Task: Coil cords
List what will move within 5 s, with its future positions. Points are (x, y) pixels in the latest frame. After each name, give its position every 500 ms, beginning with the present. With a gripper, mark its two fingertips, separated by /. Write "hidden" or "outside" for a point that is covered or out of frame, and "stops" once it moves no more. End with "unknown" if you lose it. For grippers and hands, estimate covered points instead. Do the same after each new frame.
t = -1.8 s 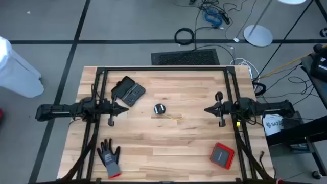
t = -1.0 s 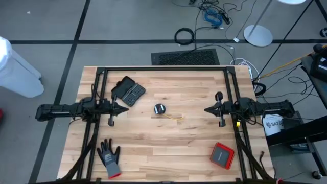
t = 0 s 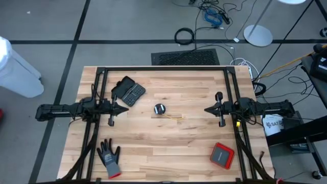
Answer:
robot's left gripper: (129, 110)/(129, 110) (129, 110)/(129, 110) (129, 110)/(129, 110) (129, 110)/(129, 110) (129, 110)/(129, 110) (129, 110)/(129, 110) (129, 110)/(129, 110) (129, 110)/(129, 110) (129, 108)/(129, 108) (128, 106)/(128, 106) (123, 101)/(123, 101)
robot's right gripper: (204, 110)/(204, 110) (204, 110)/(204, 110) (204, 110)/(204, 110) (204, 110)/(204, 110) (204, 110)/(204, 110) (204, 110)/(204, 110) (204, 110)/(204, 110) (209, 105)/(209, 105) (218, 90)/(218, 90) (199, 97)/(199, 97) (193, 105)/(193, 105)

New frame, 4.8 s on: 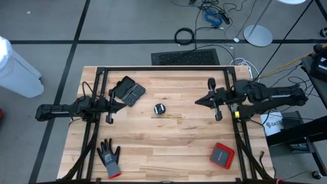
robot's left gripper: (127, 105)/(127, 105) (122, 96)/(122, 96) (142, 108)/(142, 108) (143, 112)/(143, 112) (142, 112)/(142, 112) (143, 108)/(143, 108) stops
robot's right gripper: (194, 103)/(194, 103) (191, 107)/(191, 107) (181, 112)/(181, 112) (175, 110)/(175, 110) (175, 108)/(175, 108) (185, 116)/(185, 116) (172, 116)/(172, 116) (166, 113)/(166, 112) (167, 113)/(164, 108) (163, 110)/(160, 106) (163, 108)/(161, 106)

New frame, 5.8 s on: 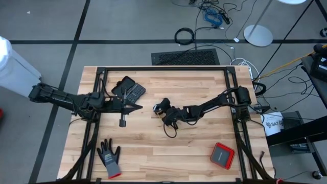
robot's left gripper: (143, 107)/(143, 108) (144, 104)/(144, 106) (151, 108)/(151, 117) (153, 108)/(153, 115) (153, 108)/(153, 116) (155, 109)/(155, 114) (155, 108)/(155, 113) (155, 110)/(155, 111) (155, 110)/(155, 110) (155, 110)/(155, 110) (152, 102)/(152, 102)
robot's right gripper: (160, 108)/(160, 108) (160, 108)/(160, 108) (162, 109)/(162, 109) (162, 111)/(162, 111) (162, 111)/(162, 111) (162, 109)/(162, 109) (162, 109)/(162, 109) (162, 109)/(162, 109) (163, 108)/(163, 107) (170, 107)/(170, 101) (181, 112)/(181, 104)

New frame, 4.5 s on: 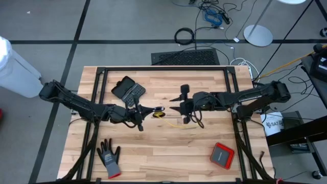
black spool: (159, 112) (156, 104) (155, 101) stops
yellow cord: (168, 121) (165, 110) (165, 107) stops
robot's left gripper: (155, 110)/(155, 110) (152, 102)/(152, 102) (150, 99)/(150, 99) stops
robot's right gripper: (170, 107)/(170, 101) (181, 112)/(181, 104) (175, 112)/(176, 105) (179, 111)/(179, 106) (179, 109)/(179, 108) (179, 112)/(179, 106) (179, 111)/(180, 107) stops

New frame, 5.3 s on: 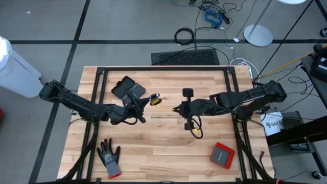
black spool: (155, 100) (156, 99) (154, 100) (153, 102) (151, 101) (149, 98) (152, 99) stops
yellow cord: (162, 107) (155, 108) (157, 105) (159, 102) (158, 104) (154, 111) (154, 111) (158, 104) (161, 107) (159, 118) (153, 123)
robot's left gripper: (151, 98)/(151, 98) (151, 98)/(151, 98) (151, 101)/(151, 101) (148, 102)/(148, 102) (146, 99)/(146, 99) (144, 96)/(144, 96) (147, 100)/(147, 100) (147, 101)/(147, 101) (145, 100)/(146, 100) stops
robot's right gripper: (173, 110)/(173, 110) (161, 114)/(161, 114) (164, 108)/(164, 108) (176, 100)/(176, 100) (177, 109)/(177, 109) (173, 120)/(173, 120) (163, 116)/(163, 116) (175, 100)/(175, 100) (178, 114)/(178, 114) (172, 134)/(172, 134) (161, 142)/(161, 142)

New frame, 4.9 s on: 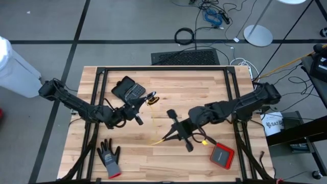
black spool: (152, 99) (151, 100) (147, 102) (142, 101) (140, 99) (142, 97) (145, 98) (148, 104) (149, 107) (144, 104) (141, 102)
yellow cord: (154, 123) (153, 120) (154, 111) (156, 102) (156, 104) (153, 115) (150, 121) (150, 117) (151, 112) (153, 106) (155, 103)
robot's left gripper: (147, 98)/(147, 98) (146, 99)/(146, 99) (141, 101)/(141, 101) (137, 101)/(137, 101) (135, 99)/(135, 99) (136, 96)/(136, 96) (139, 98)/(139, 98) (144, 104)/(144, 104) (144, 107)/(144, 107) (138, 105)/(138, 105) (136, 100)/(136, 100)
robot's right gripper: (162, 140)/(162, 140) (156, 139)/(156, 139) (161, 120)/(161, 120) (170, 102)/(170, 102) (177, 102)/(177, 102) (168, 123)/(168, 123) (160, 127)/(160, 127) (151, 123)/(151, 123) (157, 114)/(157, 114) (167, 107)/(167, 107) (173, 112)/(173, 112)

